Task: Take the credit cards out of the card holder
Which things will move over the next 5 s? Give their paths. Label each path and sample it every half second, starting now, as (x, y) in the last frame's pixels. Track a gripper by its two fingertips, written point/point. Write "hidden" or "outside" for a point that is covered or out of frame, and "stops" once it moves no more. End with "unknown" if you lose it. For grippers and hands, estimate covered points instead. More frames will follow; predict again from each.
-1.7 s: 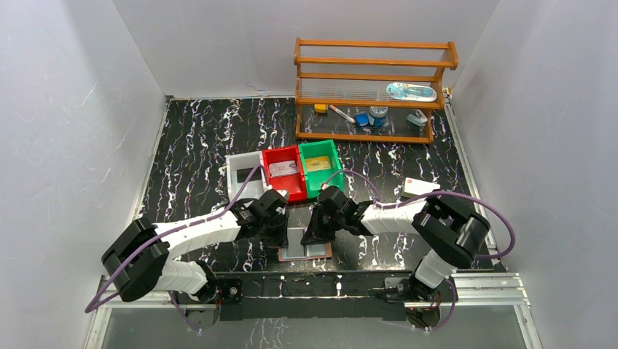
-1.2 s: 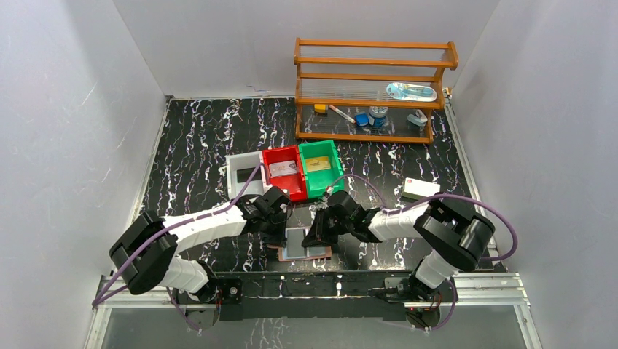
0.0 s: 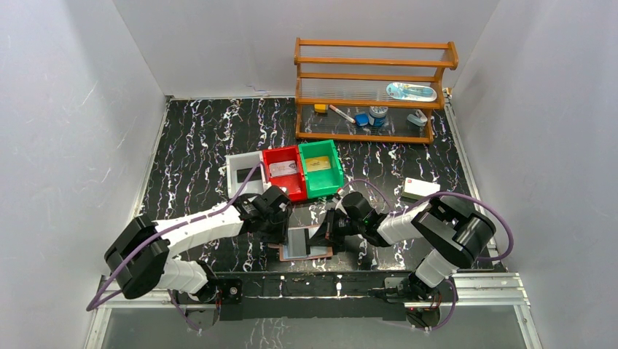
black credit card: (300, 241) (301, 241) (301, 241) (302, 241) (304, 241) (306, 241) (307, 241) (307, 241) (311, 233) (316, 225) (319, 218)
robot's left gripper: (278, 241)/(287, 242) (295, 237)/(303, 237) (293, 243)/(298, 243) (291, 244)/(295, 244) (292, 244)/(295, 244) (290, 244)/(293, 244) (292, 245)/(294, 245) (291, 245)/(295, 245) (282, 236)/(294, 237) (269, 219)/(295, 220) (275, 216)/(300, 218)
robot's right gripper: (309, 242)/(309, 242) (309, 243)/(309, 243) (309, 243)/(309, 243) (310, 242)/(310, 242) (306, 240)/(308, 242) (312, 240)/(312, 240) (310, 239)/(312, 241) (312, 238)/(312, 238) (323, 232)/(323, 232) (326, 220)/(326, 220) (325, 217)/(325, 217)

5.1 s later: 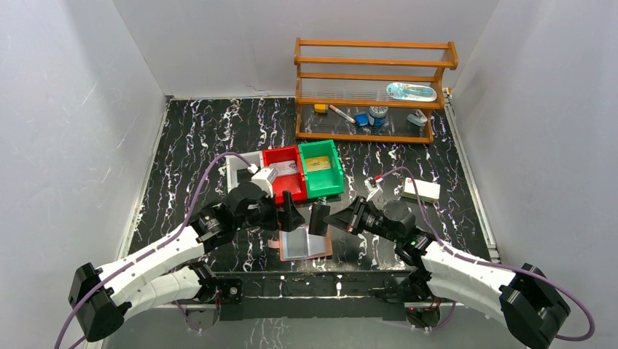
black credit card: (319, 219) (316, 222) (316, 222) (312, 221) (312, 218) (312, 215) (303, 204) (277, 187) hidden hidden hidden
robot's left gripper: (281, 216)/(304, 219) (287, 219)/(305, 219) (299, 218)/(309, 219) (303, 225)/(308, 226) (308, 216)/(309, 216) (309, 215)/(309, 215) (296, 201)/(297, 202) (268, 187)/(270, 187) (257, 183)/(258, 184) (234, 169)/(234, 169) (243, 164)/(243, 165)
robot's right gripper: (324, 218)/(324, 218) (321, 220)/(321, 220) (321, 221)/(321, 221) (317, 219)/(317, 219) (317, 213)/(317, 213) (317, 211)/(317, 212) (324, 212)/(326, 218) (330, 205)/(339, 209) (335, 208)/(347, 212) (346, 199)/(359, 204) (355, 202)/(368, 209)

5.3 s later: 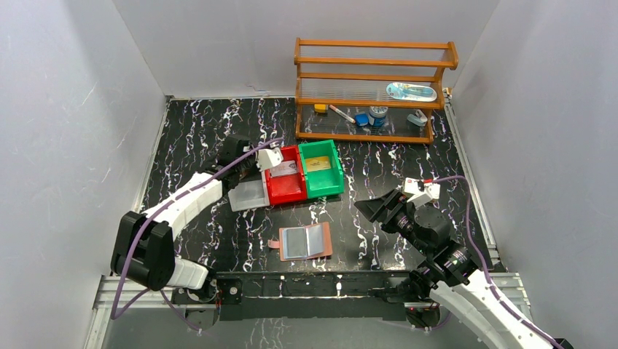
robot's left gripper: (242, 163)/(243, 164) (244, 168)/(244, 169) (245, 170)/(245, 171) (246, 170)/(246, 172) (246, 176)/(247, 179) (245, 162)/(254, 174) (246, 173)/(259, 173) (250, 175)/(261, 169) (243, 173)/(250, 170) (235, 176)/(242, 173) (232, 190)/(238, 187)

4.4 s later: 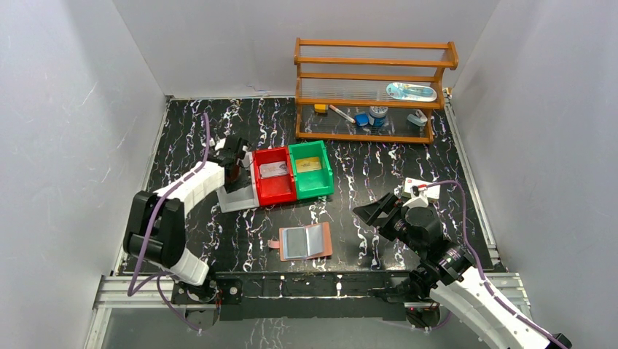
black credit card: (238, 181) (238, 181) (238, 180) (238, 180) (240, 179) (242, 178) (243, 176) (243, 174) (244, 173) (246, 171) (248, 169)
white bin: (237, 181) (236, 181) (236, 180) (236, 180) (238, 180) (239, 179) (240, 178) (241, 175) (242, 173) stops
robot's left gripper: (235, 188)/(242, 185) (232, 190)/(237, 188) (232, 188)/(237, 186) (231, 186)/(236, 184) (231, 186)/(236, 184) (232, 181)/(238, 180) (235, 176)/(244, 175) (237, 184)/(246, 181) (237, 184)/(245, 181) (241, 174)/(250, 173) (244, 171)/(252, 170)
robot's right gripper: (355, 209)/(370, 220) (355, 210)/(370, 220) (337, 192)/(359, 200) (320, 179)/(344, 184) (326, 184)/(350, 186) (331, 185)/(351, 182) stops

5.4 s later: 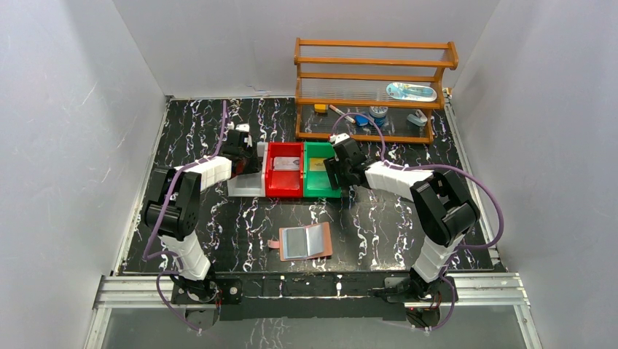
robot's left gripper: (245, 168)/(255, 167) (244, 172)/(259, 169) (233, 174)/(253, 170) (223, 186)/(250, 178) (215, 195)/(242, 185) (210, 198)/(238, 187) (210, 198)/(237, 188) (213, 199)/(240, 189) (228, 203)/(253, 195) (250, 214)/(268, 207) (266, 219)/(279, 214)
robot's right gripper: (334, 183)/(352, 177) (338, 179)/(356, 174) (335, 163)/(358, 158) (325, 185)/(346, 186) (294, 223)/(317, 221) (285, 233)/(305, 230) (289, 237)/(305, 235) (294, 237)/(306, 237) (300, 235)/(302, 235) (303, 235)/(303, 235) (305, 235)/(305, 235)

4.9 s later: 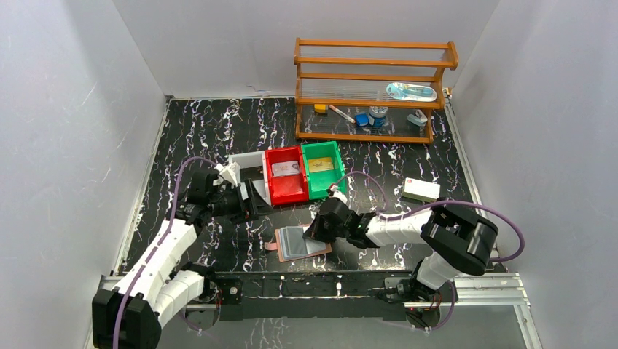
robot's left gripper: (259, 216)/(273, 210) (276, 226)/(289, 223) (283, 234)/(293, 232) (286, 236)/(294, 234) (295, 238)/(298, 238) (295, 234)/(299, 233) (306, 237)/(313, 236) (303, 231)/(316, 231) (290, 226)/(306, 226) (292, 221)/(309, 221) (298, 231)/(312, 229)
robot's right gripper: (305, 235)/(305, 235) (305, 235)/(305, 235) (306, 234)/(306, 234) (306, 234)/(306, 234) (306, 234)/(306, 234) (308, 226)/(317, 229) (324, 221)/(334, 225) (329, 223)/(338, 228) (318, 233)/(324, 235) stops

